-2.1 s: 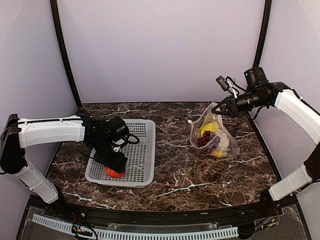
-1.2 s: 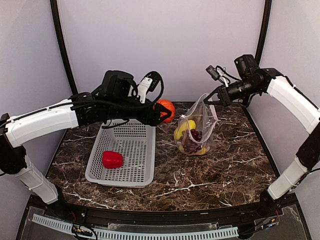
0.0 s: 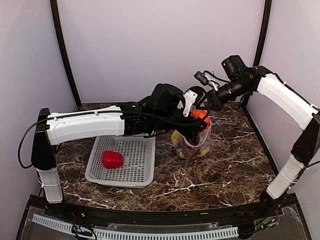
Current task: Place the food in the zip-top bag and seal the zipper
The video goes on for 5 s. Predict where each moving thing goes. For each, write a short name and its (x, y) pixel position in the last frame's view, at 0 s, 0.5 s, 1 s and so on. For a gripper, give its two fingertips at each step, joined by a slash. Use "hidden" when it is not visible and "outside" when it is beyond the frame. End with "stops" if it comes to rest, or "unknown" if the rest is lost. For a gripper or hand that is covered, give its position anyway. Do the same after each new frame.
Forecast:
small orange pumpkin: (199, 120) (195, 121) (197, 122) (197, 125) (197, 130) (195, 135) hidden (197, 128) (198, 122) hidden (203, 121)
clear zip-top bag of toy food: (193, 133) (193, 133) (194, 131) (195, 129) (196, 129) (195, 131) (197, 130) (198, 128) (200, 126) (201, 127) (202, 123)
robot's left gripper: (191, 115)/(205, 125) (182, 116)/(197, 126) (186, 116)/(200, 126) (186, 111)/(203, 125) (196, 113)/(212, 132) (197, 124)/(201, 146) (191, 138)/(192, 152) (192, 148)/(191, 153) (197, 129)/(197, 129) (195, 126)/(195, 127) (197, 106)/(197, 106)
robot's right gripper: (197, 108)/(197, 108) (198, 108)/(198, 108) (199, 108)/(199, 108) (200, 106)/(200, 106) (199, 106)/(199, 106) (200, 108)/(200, 108) (200, 108)/(200, 108) (200, 109)/(200, 109) (210, 98)/(210, 98) (207, 111)/(212, 107) (218, 90)/(218, 90)

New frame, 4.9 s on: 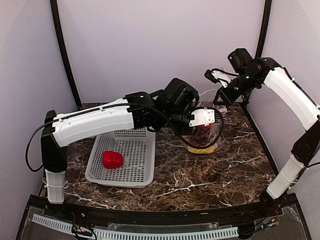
small orange pumpkin: (203, 123) (202, 115) (199, 121) (199, 122) (199, 123) (199, 123) (199, 123) (199, 124) (200, 126) (201, 128) (201, 128)
red bell pepper: (113, 160) (113, 160) (113, 160) (113, 160) (113, 160) (113, 159) (115, 159) (120, 149) (134, 128) (192, 114) (215, 125)
clear zip-top bag of toy food: (203, 124) (201, 119) (199, 123) (200, 124) (200, 125) (200, 126) (200, 126) (200, 127) (201, 129) (201, 131) (201, 132)
robot's left gripper: (196, 119)/(196, 120) (194, 108)/(195, 112) (155, 109)/(168, 127) (113, 134)/(131, 148) (108, 150)/(116, 170) (112, 148)/(116, 168) (112, 149)/(114, 166) (118, 147)/(121, 160) (128, 119)/(135, 132) (188, 104)/(197, 118) (211, 117)/(219, 131)
robot's right gripper: (215, 103)/(215, 102) (211, 100)/(211, 100) (206, 107)/(206, 107) (206, 109)/(206, 109) (206, 111)/(206, 111) (206, 112)/(206, 112) (206, 113)/(206, 113) (206, 114)/(206, 113) (207, 115)/(209, 113) (212, 118)/(213, 117) (213, 119)/(213, 119)

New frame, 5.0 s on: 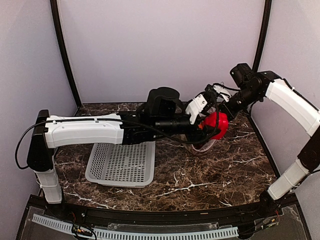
small orange pumpkin: (201, 128) hidden hidden (202, 125) (202, 127) (203, 132) (203, 134) (203, 133) (204, 131) (193, 136) (190, 137)
red bell pepper: (215, 125) (209, 124) (203, 128) (198, 135) (198, 135) (198, 141) (197, 143) (197, 143) (198, 137) (195, 139) (195, 141)
clear zip-top bag of toy food: (201, 132) (202, 132) (202, 132) (202, 131) (202, 130) (202, 135) (202, 137) (202, 137) (202, 134) (191, 136) (187, 138)
robot's left gripper: (211, 117)/(219, 131) (203, 116)/(214, 128) (192, 119)/(203, 130) (190, 113)/(206, 129) (179, 100)/(196, 121) (152, 127)/(160, 143) (171, 129)/(176, 142) (183, 129)/(185, 135) (181, 129)/(181, 130) (183, 111)/(183, 112) (183, 115)/(183, 115)
robot's right gripper: (213, 119)/(213, 119) (212, 113)/(212, 113) (212, 113)/(212, 113) (210, 114)/(210, 114) (210, 114)/(210, 114) (211, 118)/(211, 118) (211, 122)/(211, 122) (211, 122)/(211, 122) (212, 114)/(213, 111) (212, 105)/(211, 101) (207, 139)/(206, 132)

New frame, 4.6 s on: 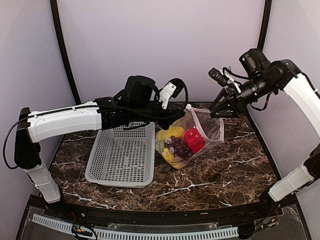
small orange pumpkin: (190, 137) (190, 137) (194, 139) (201, 142) (209, 145) stops
red bell pepper: (194, 140) (195, 141) (200, 142) (209, 144) (218, 146) (222, 148) (222, 148) (222, 148) (222, 147) (222, 146) (222, 144)
clear zip-top bag of toy food: (188, 137) (187, 138) (190, 141) (197, 145) (203, 149) (206, 151) stops
robot's left gripper: (183, 113)/(183, 114) (182, 114)/(183, 115) (178, 112)/(181, 115) (171, 106)/(182, 117) (190, 116)/(194, 122) (198, 110)/(198, 114) (204, 118)/(205, 122) (204, 121)/(204, 123) (204, 123)/(204, 125) (203, 124)/(203, 124) (197, 121)/(197, 122)
robot's right gripper: (211, 116)/(210, 110) (205, 140)/(204, 134) (203, 129)/(203, 129) (210, 126)/(210, 126) (216, 134)/(216, 133) (215, 134)/(215, 134) (215, 134)/(215, 134) (215, 134)/(215, 134) (214, 132)/(214, 132) (215, 132)/(215, 132) (221, 128)/(221, 125)

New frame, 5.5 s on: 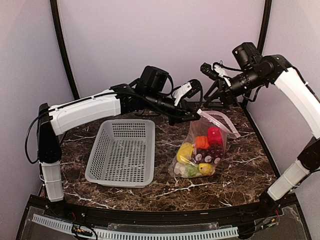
small orange pumpkin: (202, 143) (199, 144) (199, 144) (198, 144) (198, 144) (198, 143) (198, 137) (196, 134) (195, 134) (194, 133) (195, 131)
red bell pepper: (215, 137) (214, 139) (213, 140) (213, 140) (214, 140) (214, 140) (211, 134) (209, 131) (207, 131) (206, 131) (207, 127)
clear zip-top bag of toy food: (202, 146) (201, 147) (200, 148) (200, 148) (200, 147) (199, 145) (198, 140) (198, 137) (196, 136) (195, 135) (196, 132)
robot's left gripper: (199, 118)/(199, 118) (196, 119)/(196, 119) (195, 119)/(195, 119) (195, 120)/(196, 120) (195, 121)/(195, 121) (191, 118)/(191, 119) (180, 115)/(180, 115) (174, 115)/(174, 115) (171, 114)/(171, 114) (170, 114)/(170, 114) (174, 107)/(174, 107)
robot's right gripper: (205, 106)/(205, 99) (200, 111)/(198, 104) (200, 117)/(199, 110) (197, 116)/(196, 113) (197, 116)/(197, 115) (205, 116)/(205, 115) (216, 116)/(216, 115) (226, 118)/(226, 117) (231, 118)/(231, 117) (232, 118)/(233, 117) (233, 112)/(234, 111)

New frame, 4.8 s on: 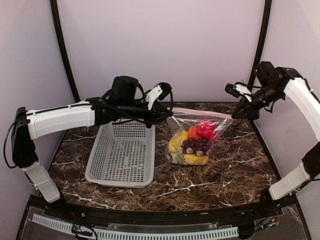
small orange pumpkin: (194, 133) (196, 126) (196, 123) (195, 126) hidden hidden hidden hidden hidden hidden hidden
red bell pepper: (206, 130) (208, 122) (208, 119) (204, 126) (199, 134) (190, 136) (180, 136) (171, 135) (167, 133) (172, 129) (179, 126)
clear zip-top bag of toy food: (195, 135) (197, 127) (197, 124) (195, 128) (190, 131) (185, 132) (177, 131) (169, 130) (167, 128) (169, 128) (173, 128)
robot's left gripper: (171, 113)/(171, 113) (174, 98)/(175, 98) (174, 104)/(174, 104) (170, 108)/(170, 108) (169, 107)/(169, 107) (167, 105)/(167, 105) (158, 100)/(158, 100) (152, 100)/(153, 100) (149, 102)/(149, 101) (145, 101)/(146, 101) (148, 92)/(160, 97)
robot's right gripper: (234, 117)/(234, 116) (231, 102)/(231, 101) (232, 106)/(233, 103) (236, 118)/(237, 113) (227, 126)/(226, 121) (217, 152)/(215, 143) (197, 147)/(197, 137) (180, 148)/(182, 136) (171, 149)/(174, 140) (185, 124)/(186, 123) (200, 114)/(200, 113)

